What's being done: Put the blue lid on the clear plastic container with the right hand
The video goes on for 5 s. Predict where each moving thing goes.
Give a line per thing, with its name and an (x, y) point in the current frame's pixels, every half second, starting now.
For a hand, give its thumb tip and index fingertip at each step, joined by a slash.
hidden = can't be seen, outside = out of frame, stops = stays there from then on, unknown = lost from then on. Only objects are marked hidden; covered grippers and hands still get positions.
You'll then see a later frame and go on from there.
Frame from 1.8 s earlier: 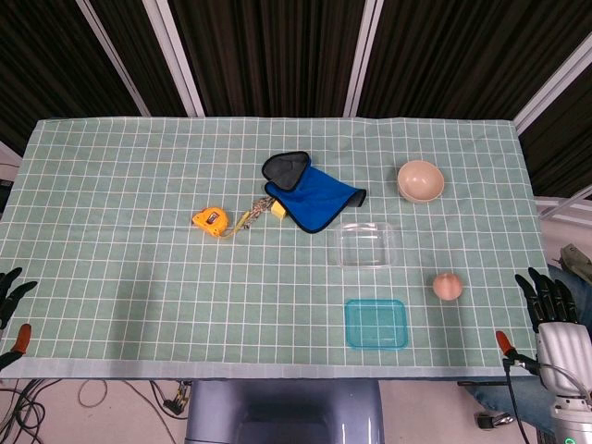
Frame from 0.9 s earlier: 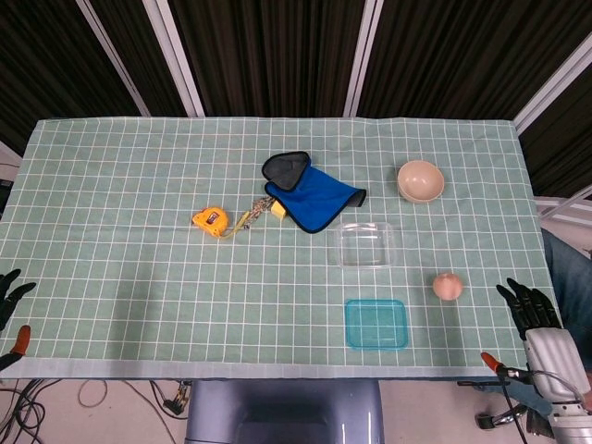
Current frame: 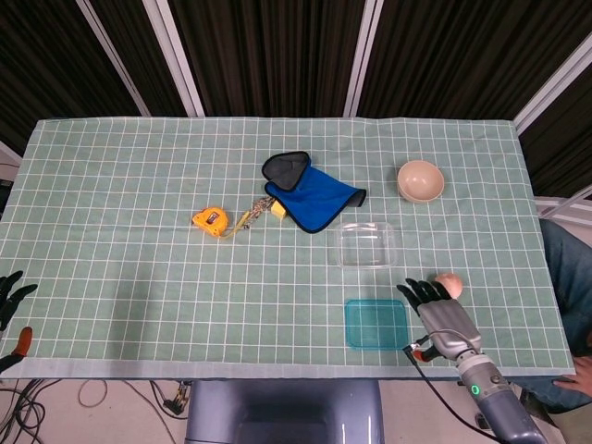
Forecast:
right robot hand: (414, 353)/(398, 286) (390, 353)/(376, 290) (387, 354)/(375, 291) (382, 354)/(371, 292) (377, 354)/(365, 292) (376, 354)/(364, 293) (375, 354)/(363, 293) (374, 353)/(362, 292) stops

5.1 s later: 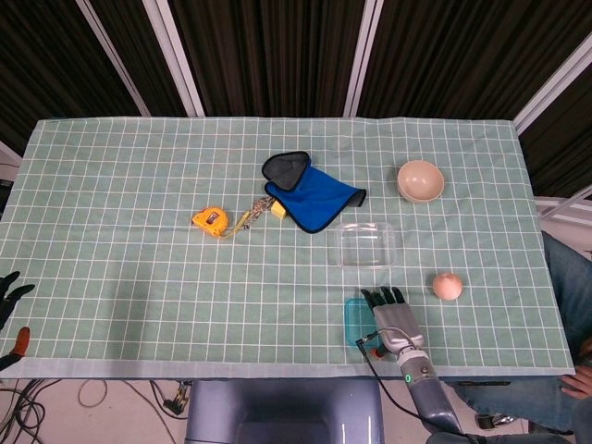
blue plastic lid: (375, 323) (375, 322) (370, 321) (371, 317) (377, 305) (388, 279) (387, 250) (383, 228) (375, 234) (369, 240) (365, 242)
left robot hand: (26, 327)/(34, 286) (27, 328)/(35, 286) (27, 328)/(35, 286) (27, 328)/(35, 287) (27, 328)/(35, 287) (26, 328)/(34, 286) (23, 328)/(30, 285) (17, 326)/(23, 283) stops
right robot hand: (371, 352)/(361, 290) (371, 351)/(361, 290) (366, 351)/(356, 289) (364, 347)/(355, 284) (369, 336)/(362, 270) (381, 312)/(376, 242) (379, 280)/(374, 212) (376, 256)/(369, 192) (373, 260)/(360, 200) (367, 267)/(352, 208) (363, 268)/(348, 209)

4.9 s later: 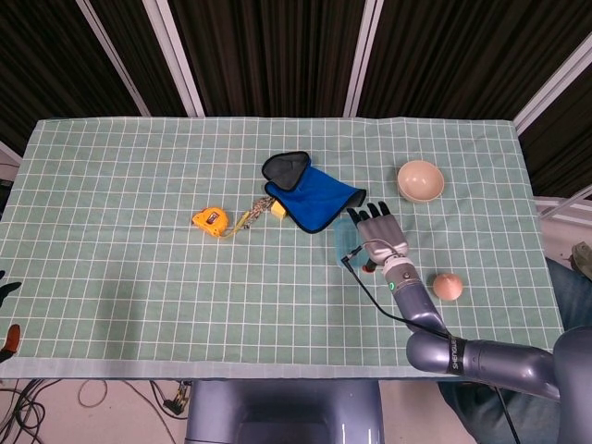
right robot hand: (364, 268)/(348, 209) (362, 268)/(347, 210) (362, 268)/(347, 210) (363, 268)/(348, 210) (363, 269)/(348, 211) (363, 268)/(349, 211) (365, 261)/(352, 203) (370, 246)/(365, 206) (369, 232)/(369, 216) (369, 225)/(372, 221) (374, 223)/(376, 223)

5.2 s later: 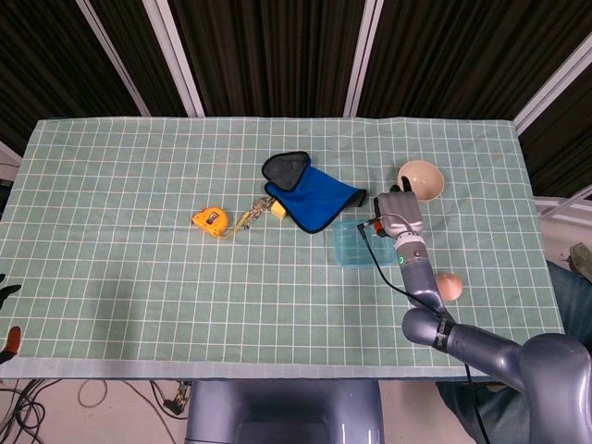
right robot hand: (376, 223)/(378, 223) (378, 224)/(379, 224) (378, 226)/(379, 225) (377, 227)/(378, 225) (369, 222)/(371, 221) (354, 229)/(355, 227) (345, 233)/(346, 230) (342, 231)/(343, 229) (341, 232)/(341, 230) (340, 233)/(341, 230) (342, 233)/(342, 218)

